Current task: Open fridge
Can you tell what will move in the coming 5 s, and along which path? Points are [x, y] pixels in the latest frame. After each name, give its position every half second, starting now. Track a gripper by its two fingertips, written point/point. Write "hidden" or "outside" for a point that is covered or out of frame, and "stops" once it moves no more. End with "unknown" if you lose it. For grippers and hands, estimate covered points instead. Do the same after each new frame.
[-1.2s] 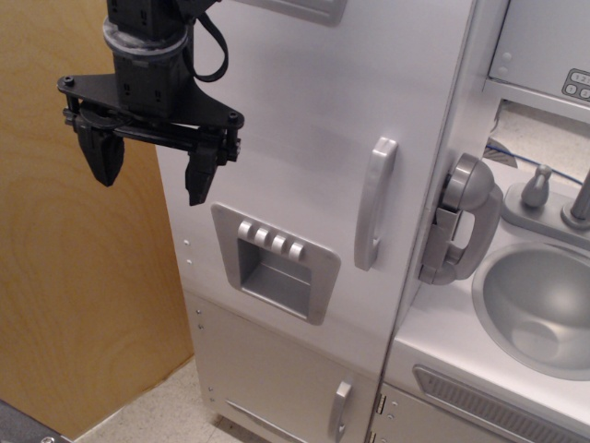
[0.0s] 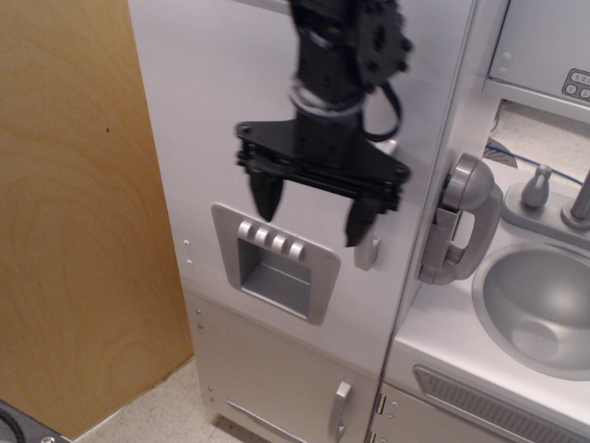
white fridge door with handle and ice dispenser: [297, 168] [297, 168] [297, 168] [297, 168] [287, 176] [274, 185] [266, 190] [266, 190] [266, 190] [255, 198] [192, 226]
black two-finger gripper: [267, 221]/[351, 246] [296, 210]/[369, 235] [324, 198]/[387, 224] [347, 199]/[383, 213] [327, 221]/[354, 233] [281, 260]/[325, 286] [294, 302]/[366, 346] [402, 316]/[494, 371] [428, 258]/[515, 298] [360, 225]/[442, 260] [241, 245]/[320, 287]

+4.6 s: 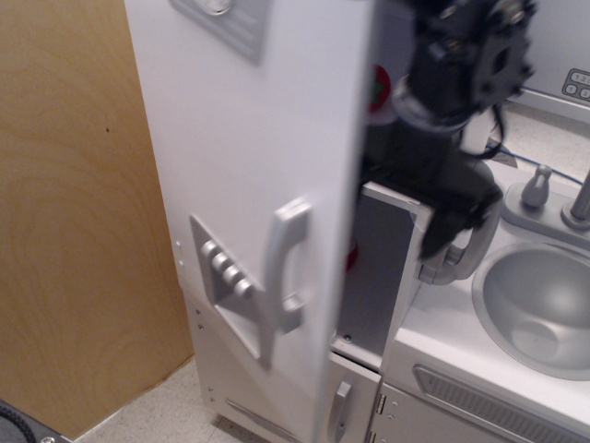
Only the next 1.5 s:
white fridge door with handle and ice dispenser: [251, 200] [178, 232] [111, 238] [81, 227]
black two-finger gripper: [343, 224]/[424, 258] [215, 250]/[293, 294] [126, 230]/[202, 273] [89, 191]/[162, 224]

